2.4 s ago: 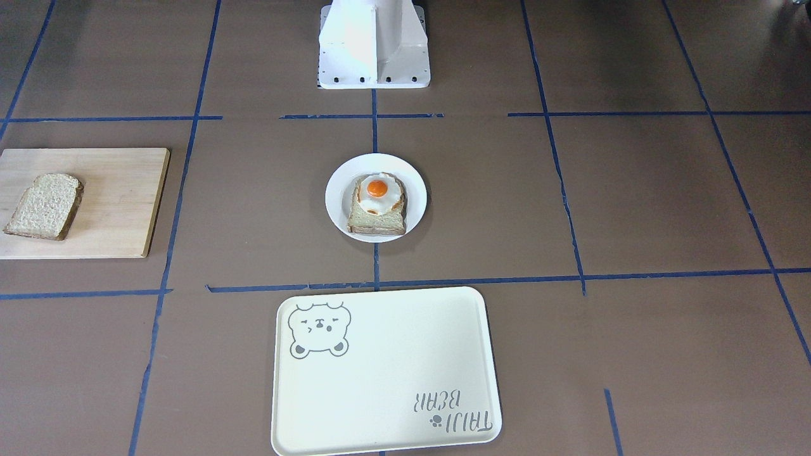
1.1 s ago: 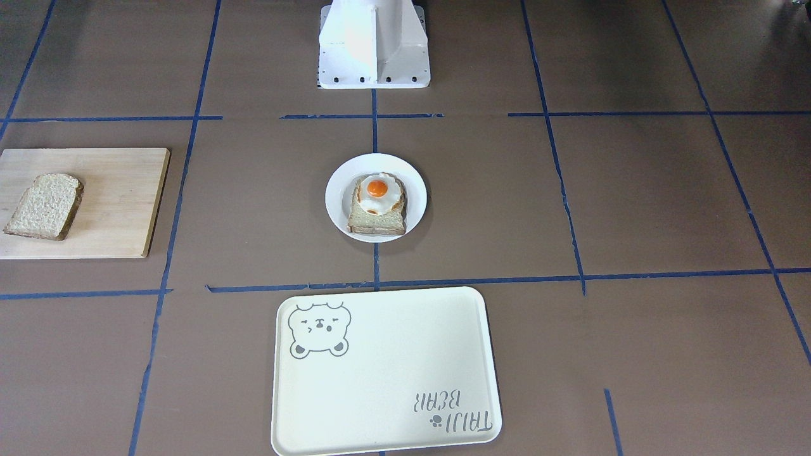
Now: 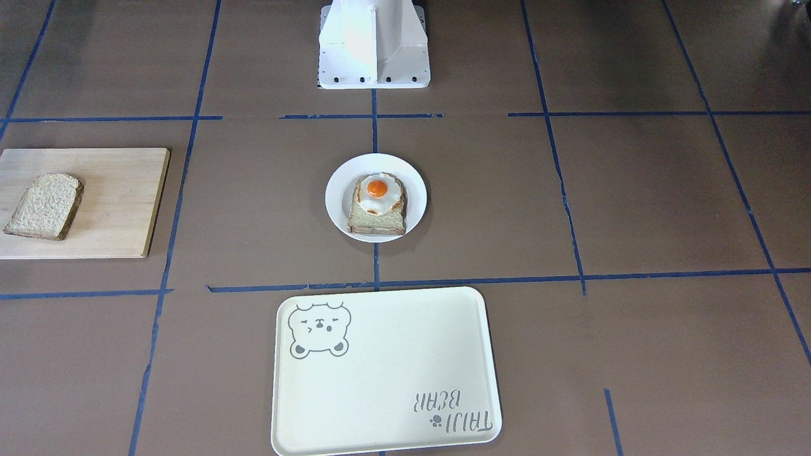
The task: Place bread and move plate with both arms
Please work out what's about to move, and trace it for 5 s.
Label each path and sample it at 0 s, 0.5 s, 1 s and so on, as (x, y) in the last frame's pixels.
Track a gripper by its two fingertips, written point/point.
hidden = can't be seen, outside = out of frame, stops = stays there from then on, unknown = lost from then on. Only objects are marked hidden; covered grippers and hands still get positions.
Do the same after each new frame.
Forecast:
plain bread slice: (44, 206) (44, 206) (44, 206) (44, 206) (44, 206) (44, 206) (43, 206) (42, 206) (52, 208) (64, 209) (76, 210)
robot's right gripper: outside outside outside (28, 200)/outside (44, 200)/(1, 198) (45, 202)/(5, 200) (41, 204)/(17, 202) (33, 204)/(27, 204) (37, 200)/(35, 200) (46, 193)/(44, 193) (40, 189)/(40, 189)

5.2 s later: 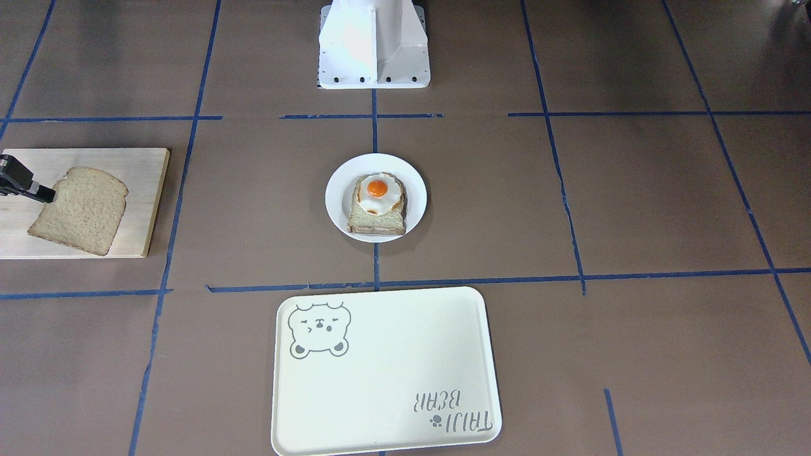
plain bread slice: (81, 210) (181, 200) (280, 191) (380, 181) (385, 186) (380, 193) stops
robot's left gripper: outside outside outside outside outside outside outside outside outside (805, 193)/(761, 187) (694, 205)/(661, 202)
robot's right gripper: (55, 197)/(54, 198) (176, 206)/(175, 207) (328, 184)/(327, 185) (369, 170)/(368, 170) (364, 175)/(363, 175) (354, 186)/(353, 187) (357, 184)/(356, 184) (360, 184)/(343, 193) (332, 200)/(296, 215) (255, 239)/(212, 248) (147, 239)/(92, 251)

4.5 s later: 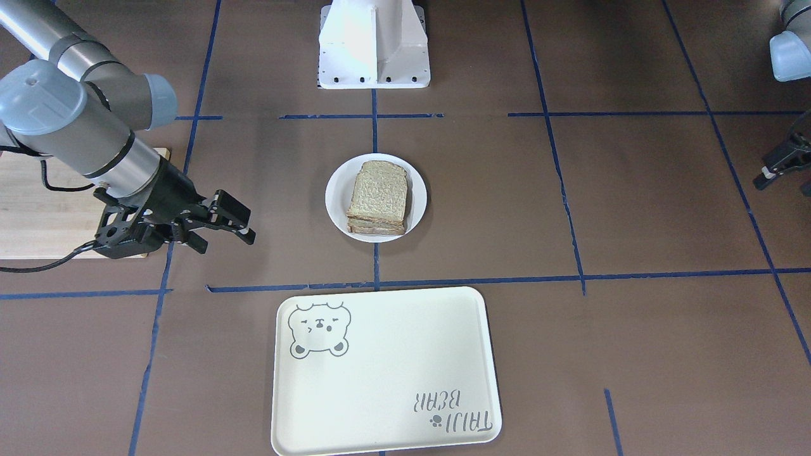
robot's left gripper: (800, 194)/(757, 188) (690, 206)/(656, 203) (583, 213)/(550, 216) (480, 197)/(450, 199) (448, 188)/(426, 189) (439, 196)/(417, 197) (434, 196)/(414, 198) (429, 194)/(410, 195) (422, 189)/(405, 190) (421, 191)/(405, 191) (416, 193)/(402, 194)
robot's right gripper: (250, 240)/(207, 248) (142, 238)/(85, 250) (27, 219)/outside outside outside outside outside outside outside stops

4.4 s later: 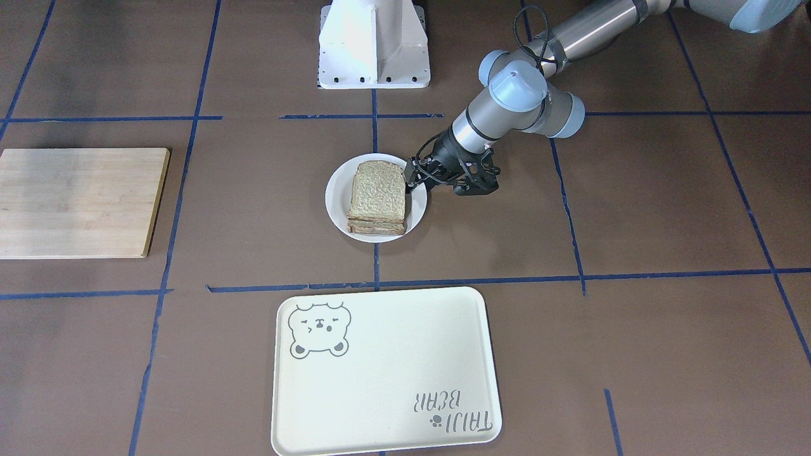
plain bread slice: (378, 194) (372, 196) (367, 198) (360, 199) (351, 202) (344, 210) (337, 217) (344, 260) (365, 337) (377, 366) (382, 369)
round white plate: (376, 198) (370, 200) (364, 202) (358, 203) (351, 205) (344, 210) (337, 216) (343, 257) (364, 330) (378, 358) (383, 362)
bread slice with egg topping: (378, 206) (373, 208) (368, 210) (362, 212) (355, 214) (349, 220) (343, 227) (351, 270) (372, 344) (386, 372) (390, 376)
robot's left gripper: (422, 191)/(405, 191) (417, 193)/(403, 193) (411, 193)/(400, 194) (397, 189)/(392, 190) (386, 180)/(384, 181) (374, 174)/(372, 174) (369, 181)/(368, 181) (375, 221)/(374, 221) (391, 292)/(390, 292) (401, 318)/(400, 318) (406, 327)/(405, 328)

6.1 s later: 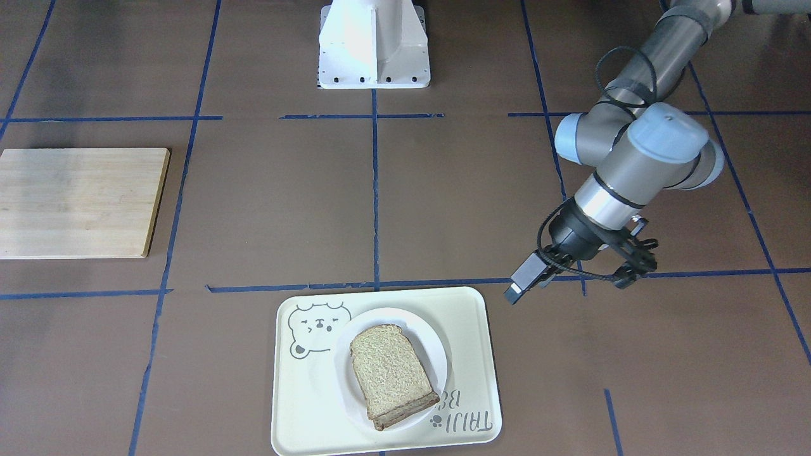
robot's left gripper: (536, 287)/(508, 302) (681, 267)/(649, 273) outside/(779, 257) outside outside outside outside stops

